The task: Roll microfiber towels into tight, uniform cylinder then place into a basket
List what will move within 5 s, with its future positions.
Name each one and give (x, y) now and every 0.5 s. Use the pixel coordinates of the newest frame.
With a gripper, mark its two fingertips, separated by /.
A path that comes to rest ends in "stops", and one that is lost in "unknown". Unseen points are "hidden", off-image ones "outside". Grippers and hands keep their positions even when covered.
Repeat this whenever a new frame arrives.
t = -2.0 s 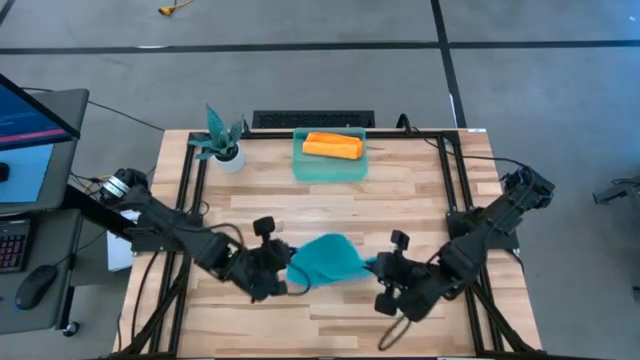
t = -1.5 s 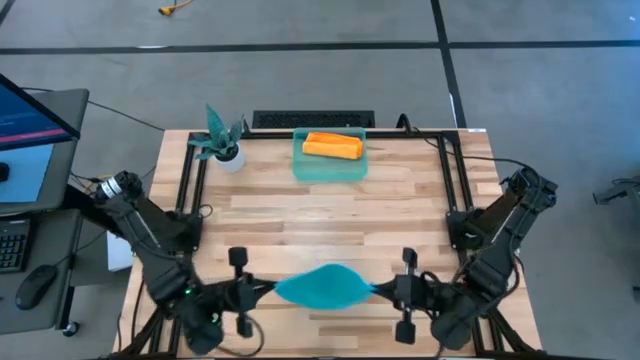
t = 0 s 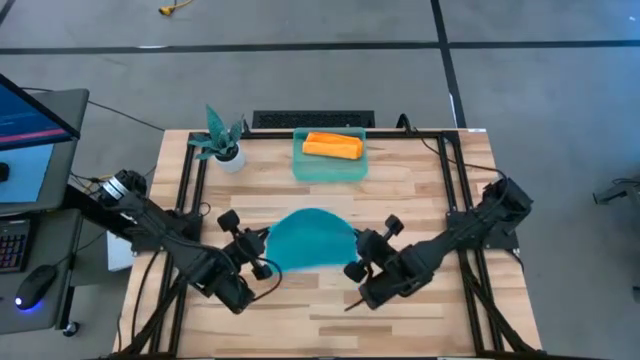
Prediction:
teal microfiber towel: (311, 242) (317, 266) (317, 308) (317, 283) (316, 259) (317, 259) (319, 265) stops
robot's left gripper: (270, 227)/(270, 227) (268, 263)/(268, 263) (262, 279)/(262, 279) (267, 241)/(267, 241) (275, 221)/(275, 221) (274, 240)/(274, 240) (272, 253)/(272, 253) (276, 271)/(276, 271) (276, 272)/(276, 272) (275, 269)/(276, 276) (278, 262)/(279, 269)
robot's right gripper: (354, 232)/(355, 231) (363, 271)/(363, 271) (371, 288)/(371, 288) (368, 246)/(369, 245) (362, 226)/(362, 226) (359, 246)/(360, 246) (364, 260)/(365, 259) (363, 267)/(363, 267) (363, 272)/(363, 271) (361, 276)/(361, 274) (360, 286)/(363, 277)

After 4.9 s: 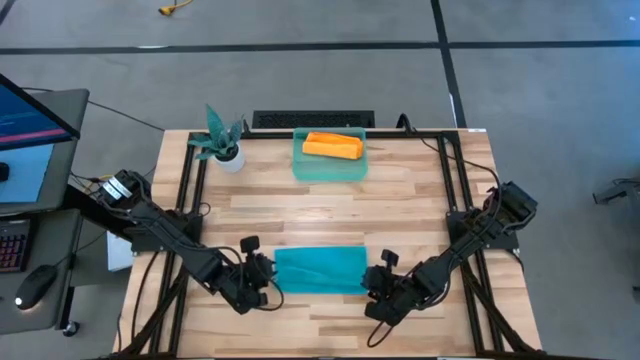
teal microfiber towel: (320, 270) (320, 271) (320, 271) (320, 271) (319, 264) (321, 247) (323, 239) (324, 241) (324, 241) (326, 257) (327, 261)
robot's left gripper: (277, 263)/(278, 270) (279, 257)/(281, 264) (279, 258)/(281, 265) (280, 257)/(282, 264) (280, 257)/(282, 264) (280, 257)/(282, 264) (280, 257)/(282, 264) (286, 244)/(288, 250) (295, 252)/(297, 258) (307, 282)/(308, 288) (307, 275)/(307, 282)
robot's right gripper: (360, 284)/(362, 277) (356, 283)/(361, 269) (351, 282)/(357, 270) (354, 293)/(358, 285) (355, 279)/(358, 274) (357, 226)/(357, 225) (351, 232)/(351, 231) (348, 235)/(353, 229) (357, 240)/(363, 232) (358, 242)/(363, 235) (350, 243)/(356, 236)

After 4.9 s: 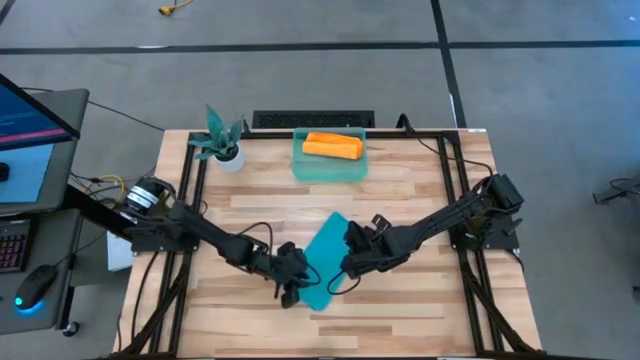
teal microfiber towel: (327, 261) (327, 261) (327, 261) (328, 257) (321, 241) (317, 234) (319, 235) (327, 238) stops
robot's left gripper: (310, 279)/(311, 285) (286, 251)/(288, 257) stops
robot's right gripper: (351, 243)/(356, 236) (345, 243)/(350, 236) (344, 246)/(349, 240) (345, 244)/(349, 240) (329, 218)/(333, 213) (325, 252)/(327, 245) (315, 273)/(315, 267) (339, 280)/(340, 274) (344, 277)/(344, 270) (383, 258)/(386, 251) (392, 247)/(396, 242)

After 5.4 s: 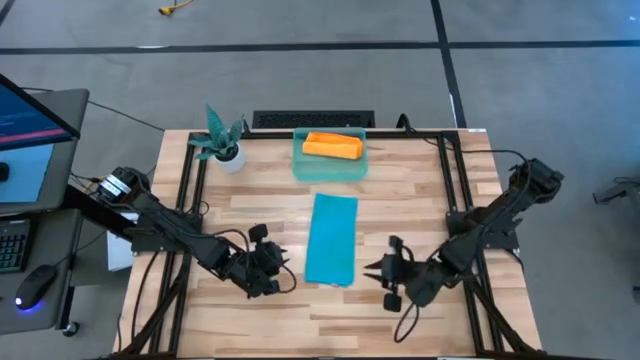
teal microfiber towel: (331, 240) (331, 240) (331, 240) (331, 240) (331, 240) (331, 240) (331, 240) (331, 240) (331, 240) (331, 243) (331, 258)
robot's left gripper: (287, 252)/(289, 258) (297, 276)/(297, 283) (306, 282)/(304, 289) (309, 289)/(308, 296) (306, 280)/(305, 288) (310, 278)/(307, 293) (315, 278)/(312, 289) (312, 271)/(310, 282) (311, 270)/(309, 280) (308, 280)/(308, 280) (301, 290)/(301, 290)
robot's right gripper: (365, 275)/(365, 267) (354, 281)/(354, 274) (354, 284)/(354, 276) (351, 290)/(350, 283) (337, 284)/(337, 275) (343, 294)/(342, 276) (347, 295)/(346, 277) (346, 292)/(345, 275) (343, 288)/(343, 274) (343, 280)/(343, 279) (340, 300)/(340, 299)

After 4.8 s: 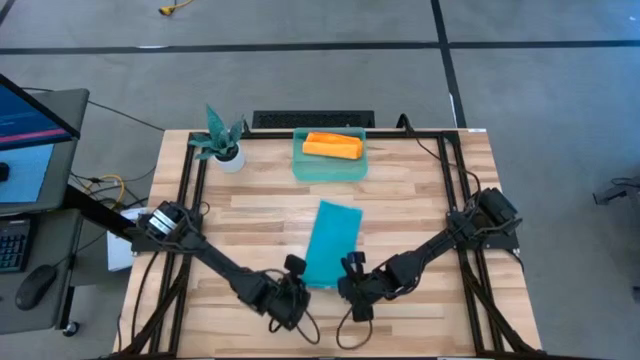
teal microfiber towel: (331, 246) (330, 277) (333, 272) (339, 265) (339, 265) (340, 264) stops
robot's left gripper: (303, 284)/(303, 284) (298, 299)/(298, 299) (311, 269)/(311, 269) (316, 258)/(316, 258) (313, 257)/(313, 262) (312, 274)/(311, 281) (329, 268)/(329, 276) (324, 272)/(324, 279) stops
robot's right gripper: (342, 289)/(342, 288) (336, 315)/(336, 314) (349, 285)/(349, 285) (355, 265)/(355, 264) (354, 262)/(355, 261) (358, 260)/(358, 259) (358, 262)/(358, 261) (358, 260)/(358, 259) (362, 256)/(365, 249) (379, 251)/(384, 244) (367, 268)/(371, 261)

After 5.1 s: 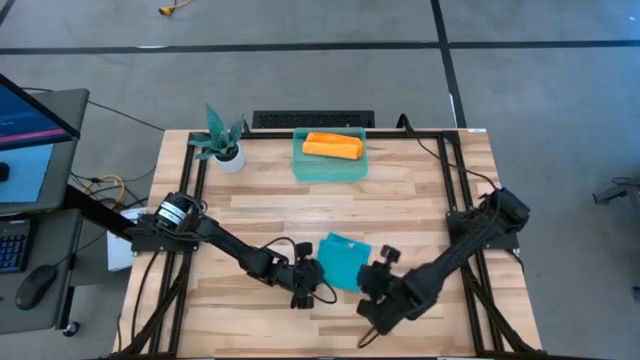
teal microfiber towel: (344, 262) (342, 261) (341, 259) (342, 254) (340, 251) (340, 251) (340, 251) (340, 251) (340, 251) (340, 251) (337, 246)
robot's left gripper: (323, 274)/(324, 281) (322, 273)/(323, 280) (322, 274)/(323, 280) (315, 266)/(316, 273) (311, 267)/(312, 274) (311, 268)/(312, 275) (310, 269)/(311, 276) (312, 265)/(313, 272) (311, 266)/(312, 274) stops
robot's right gripper: (359, 274)/(363, 267) (348, 283)/(349, 275) (358, 285)/(359, 278) (359, 275)/(360, 268) (357, 276)/(358, 268) (360, 270)/(362, 262) (360, 240)/(363, 234) (355, 236)/(358, 229) (349, 246)/(351, 239) (349, 247)/(351, 241) (343, 241)/(346, 235)

